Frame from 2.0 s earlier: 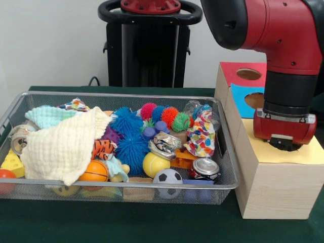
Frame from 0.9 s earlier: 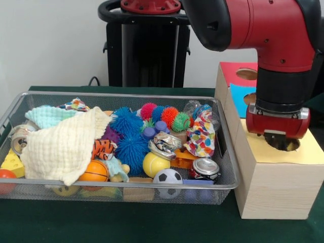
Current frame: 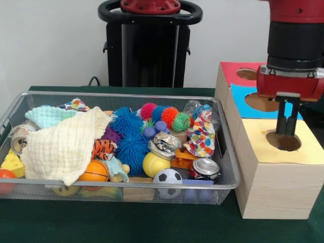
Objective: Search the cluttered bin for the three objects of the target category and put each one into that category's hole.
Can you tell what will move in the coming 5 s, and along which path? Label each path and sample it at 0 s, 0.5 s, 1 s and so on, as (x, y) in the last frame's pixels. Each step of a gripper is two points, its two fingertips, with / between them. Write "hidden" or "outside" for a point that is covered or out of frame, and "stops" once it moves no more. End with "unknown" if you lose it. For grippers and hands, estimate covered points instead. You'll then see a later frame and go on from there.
gripper: (284, 131)/(284, 131) (296, 125)/(296, 125) (271, 144)/(271, 144) (237, 153)/(237, 153) (218, 150)/(218, 150) (214, 147)/(214, 147) (199, 146)/(199, 146) (192, 144)/(192, 144) (200, 146)/(181, 141) stops

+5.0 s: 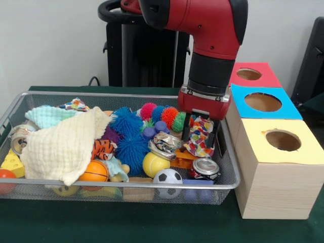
multicoloured polka-dot cloth: (201, 136) (200, 135) (200, 135) (198, 137) (197, 135) (193, 133) (192, 132) (195, 129) (198, 122) (213, 117) (236, 117)
gripper: (202, 145)/(184, 140) (202, 141)/(185, 137) (201, 141)/(184, 137) (199, 148)/(183, 144) (185, 150)/(185, 150) (181, 144)/(181, 144) (182, 138)/(182, 138) (185, 136)/(184, 136) (188, 130)/(187, 130) (199, 125)/(199, 125) (228, 126)/(227, 126)

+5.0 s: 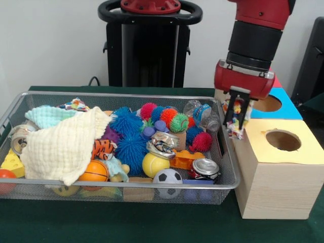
multicoloured polka-dot cloth: (236, 117) (246, 113) (247, 113) (247, 114) (242, 115) (229, 118) (228, 115) (243, 109) (269, 109) (279, 113) (276, 116)
gripper: (228, 126)/(227, 126) (237, 125)/(236, 124) (238, 125)/(237, 124) (238, 125)/(237, 124) (234, 126)/(233, 125) (218, 128)/(217, 128) (216, 125)/(215, 125) (234, 120)/(233, 120) (265, 120)/(264, 119) (272, 124)/(271, 123) (265, 128)/(264, 128)

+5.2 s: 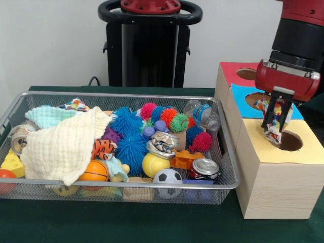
multicoloured polka-dot cloth: (274, 118) (288, 119) (290, 120) (282, 123) (283, 124) (289, 124) (289, 125) (288, 127) (288, 129) (287, 132) (286, 135)
gripper: (266, 129)/(265, 128) (280, 129)/(279, 129) (283, 130)/(283, 130) (273, 133)/(272, 133) (273, 133)/(272, 132) (281, 133)/(280, 133) (280, 135)/(279, 134) (280, 137)/(279, 137) (279, 144)/(279, 143) (277, 148)/(276, 148) (279, 153)/(278, 153)

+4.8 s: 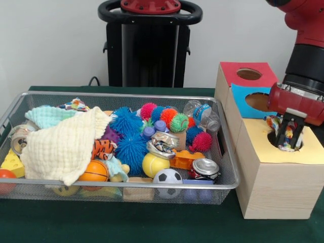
multicoloured polka-dot cloth: (287, 134) (286, 138) (284, 142) (283, 145) (283, 146) (282, 145) (283, 143) stops
gripper: (277, 150)/(276, 150) (279, 157)/(279, 156) (279, 163)/(278, 162) (273, 166)/(272, 166) (274, 167)/(269, 165) (279, 167)/(262, 162) (281, 159)/(264, 154) (282, 155)/(265, 150) (283, 151)/(266, 146) (280, 146)/(271, 143) (278, 141)/(278, 141)

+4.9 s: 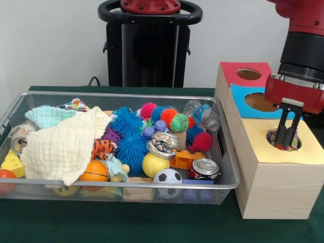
gripper: (278, 142)/(278, 142) (288, 140)/(275, 136) (293, 141)/(269, 134) (293, 141)/(269, 134) (293, 140)/(269, 134) (264, 101)/(240, 94) (219, 72)/(194, 65) (205, 93)/(181, 85) (192, 131)/(169, 123) (175, 137)/(154, 130) (170, 140)/(149, 133)

